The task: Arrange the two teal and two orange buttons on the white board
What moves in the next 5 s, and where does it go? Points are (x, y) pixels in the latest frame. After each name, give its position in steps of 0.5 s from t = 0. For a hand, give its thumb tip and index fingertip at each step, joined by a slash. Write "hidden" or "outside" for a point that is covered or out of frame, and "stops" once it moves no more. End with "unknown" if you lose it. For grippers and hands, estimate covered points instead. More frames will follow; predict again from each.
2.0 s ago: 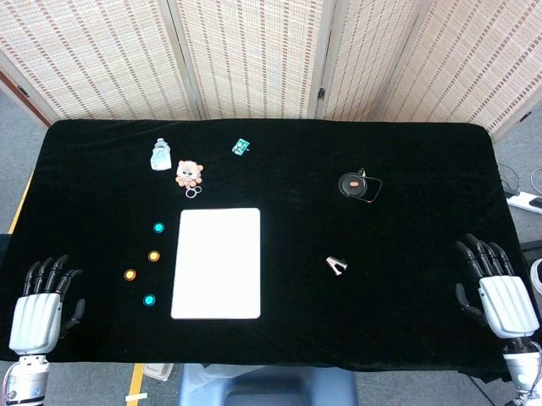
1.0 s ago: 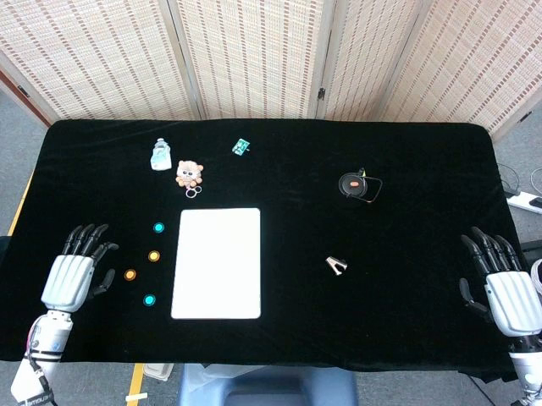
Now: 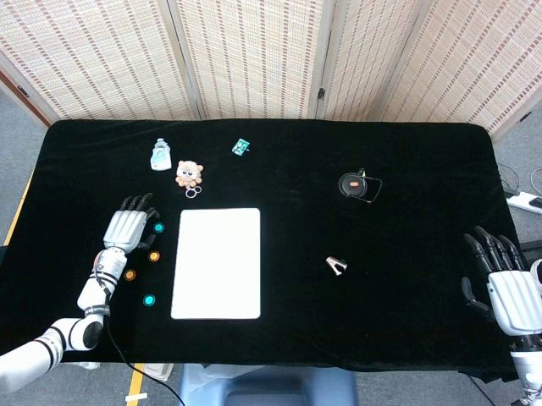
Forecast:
teal round button: (158, 228) (158, 228) (158, 228) (158, 228) (161, 227) (180, 230) (195, 242) (197, 245) stops
left robot hand: (154, 235)/(158, 217) (161, 237)/(165, 221) (157, 235)/(160, 221) (157, 234)/(159, 222) (160, 234)/(162, 222) (178, 237)/(182, 224) (191, 248)/(199, 229) (178, 266)/(187, 248) (161, 295)/(172, 279) (155, 308)/(166, 292) (150, 309)/(159, 293)
right robot hand: (464, 277)/(464, 234) (467, 277)/(467, 235) (468, 278)/(469, 235) (471, 279)/(472, 236) (471, 278)/(473, 236) (474, 280)/(475, 237) (476, 281)/(479, 238) (471, 281)/(473, 237) (465, 281)/(466, 238) stops

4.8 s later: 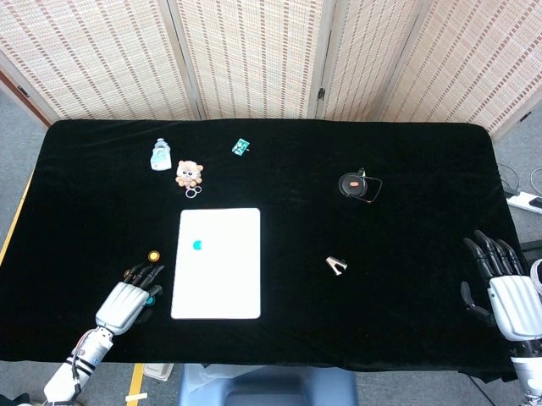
teal round button: (149, 300) (149, 300) (149, 299) (152, 299) (173, 273) (201, 253) (214, 247) stops
left robot hand: (151, 310)/(161, 293) (149, 307)/(156, 292) (146, 306)/(152, 291) (148, 305)/(155, 292) (169, 279)/(175, 266) (197, 258)/(205, 246) (210, 253)/(217, 241) (212, 252)/(220, 238) (193, 252)/(201, 236) (164, 256)/(172, 239) (152, 263)/(158, 248)

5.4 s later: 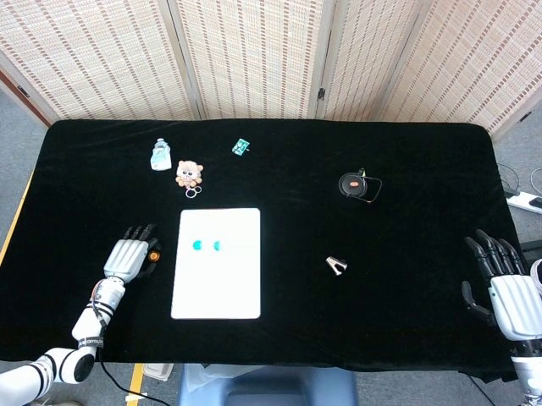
orange round button: (153, 256) (153, 256) (167, 259) (187, 267) (195, 270) stops
orange round button: hidden hidden hidden (130, 275) (130, 275) (130, 275) (130, 275) (130, 275) (130, 275) (130, 275) (142, 272)
left robot hand: (155, 263)/(160, 249) (155, 263)/(158, 250) (168, 266)/(173, 254) (188, 274)/(195, 262) (195, 276)/(203, 260) (176, 276)/(185, 254) (144, 280)/(150, 262) (135, 283)/(140, 267) (133, 282)/(137, 268) (131, 281)/(135, 270) (143, 279)/(147, 267)

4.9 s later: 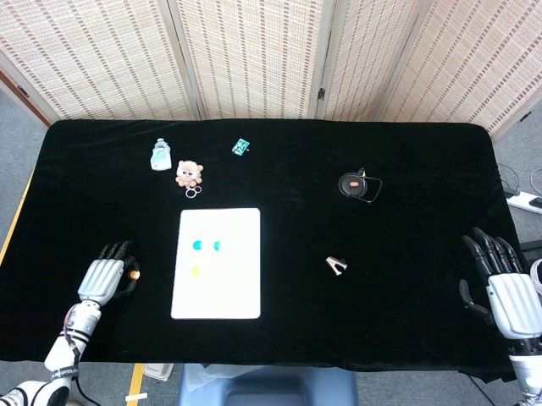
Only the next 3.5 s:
orange round button: (134, 274) (175, 263) (209, 268) (218, 271) stops
left robot hand: (135, 281)/(138, 269) (176, 271)/(182, 258) (209, 276)/(216, 264) (217, 278)/(224, 267) (214, 278)/(222, 267) (200, 269)/(210, 249) (143, 260)/(147, 234) (90, 268)/(89, 240)

